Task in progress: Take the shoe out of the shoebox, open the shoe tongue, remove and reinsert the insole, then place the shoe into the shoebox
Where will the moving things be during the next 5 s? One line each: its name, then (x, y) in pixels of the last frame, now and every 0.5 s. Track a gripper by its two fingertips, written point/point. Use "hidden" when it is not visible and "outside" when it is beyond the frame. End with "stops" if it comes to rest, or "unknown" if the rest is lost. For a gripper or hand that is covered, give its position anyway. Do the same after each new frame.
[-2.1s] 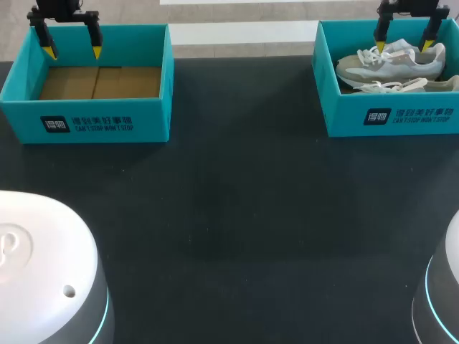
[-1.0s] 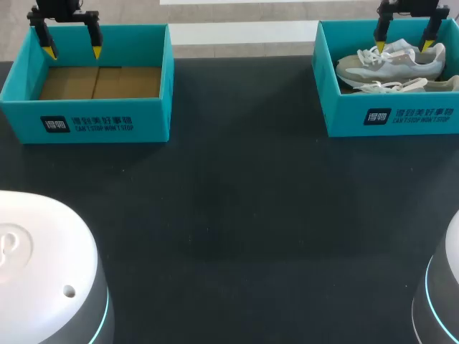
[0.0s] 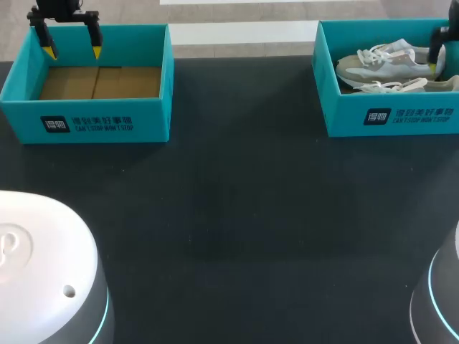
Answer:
white sneaker: (407, 99) (407, 99) (411, 87) (415, 73) (419, 59) (419, 42) (418, 37) (411, 38) (399, 40) (388, 43) (358, 65)
robot's right gripper: (433, 75)/outside (439, 90)/outside (448, 95)/outside outside outside outside outside outside outside outside (424, 53)/(429, 52)

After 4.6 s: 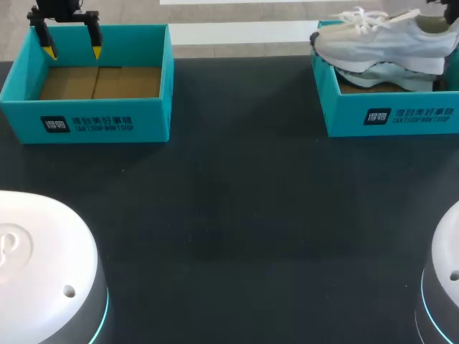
white sneaker: (386, 43) (351, 71) (317, 98) (313, 102) (302, 111) (265, 141) (249, 168) (239, 195) (240, 206) (241, 214) (242, 216)
robot's right gripper: (453, 35)/(457, 34) (415, 58)/(420, 57) (387, 91)/(391, 90) (382, 92)/(386, 91) (370, 106)/(375, 105) (333, 142)/(337, 141) (317, 168)/(321, 167) (306, 187)/(310, 186) (304, 199)/(308, 198) (304, 205)/(307, 204) (299, 206)/(316, 201)

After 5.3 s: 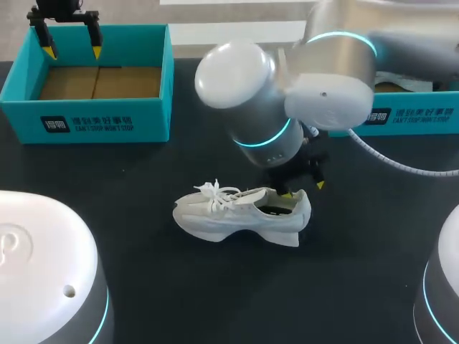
robot's right gripper: (294, 197)/(316, 190) (291, 190)/(329, 170) (278, 184)/(314, 159) (273, 179)/(297, 141) (280, 182)/(292, 140) (297, 190)/(306, 149) (308, 201)/(318, 164) (309, 201)/(318, 165) (311, 202)/(320, 166) (314, 212)/(319, 175) (317, 221)/(320, 185)

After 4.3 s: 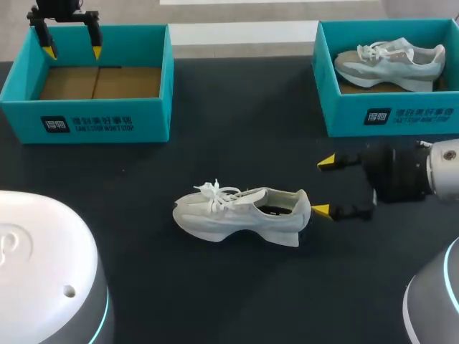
robot's right gripper: (314, 211)/(319, 173) (316, 219)/(318, 183) (321, 231)/(323, 195) (324, 233)/(324, 196) (324, 230)/(324, 194) (324, 230)/(324, 194) (324, 230)/(324, 194) (310, 231)/(311, 194) (293, 233)/(294, 198) (282, 239)/(284, 204) (277, 239)/(282, 206)

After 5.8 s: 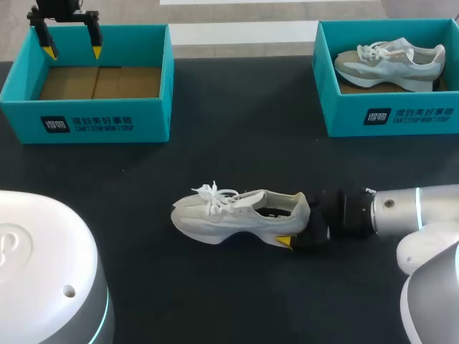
robot's left gripper: (59, 60)/(96, 59) (59, 60)/(96, 59) (59, 60)/(96, 59) (59, 60)/(96, 59) (59, 60)/(96, 59) (59, 60)/(96, 59) (76, 71)/(116, 68) (108, 94)/(148, 87) (133, 117)/(173, 108) (132, 118)/(172, 109) (152, 149)/(193, 140)
robot's right gripper: (277, 241)/(282, 212) (287, 232)/(287, 202) (281, 231)/(280, 203) stops

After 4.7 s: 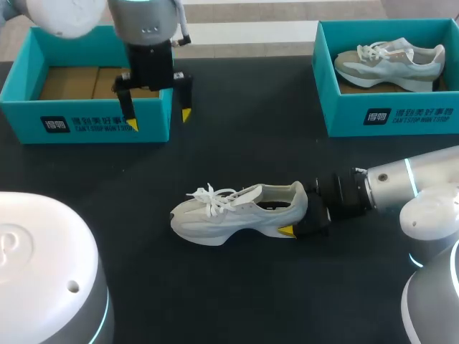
robot's left gripper: (139, 130)/(180, 122) (160, 168)/(202, 158) (181, 192)/(224, 184) (204, 189)/(246, 186) (221, 190)/(261, 189) (227, 192)/(266, 194) (231, 195)/(256, 196) (242, 198)/(258, 199) (254, 199)/(255, 199) (238, 202)/(240, 202) (218, 215)/(219, 215)

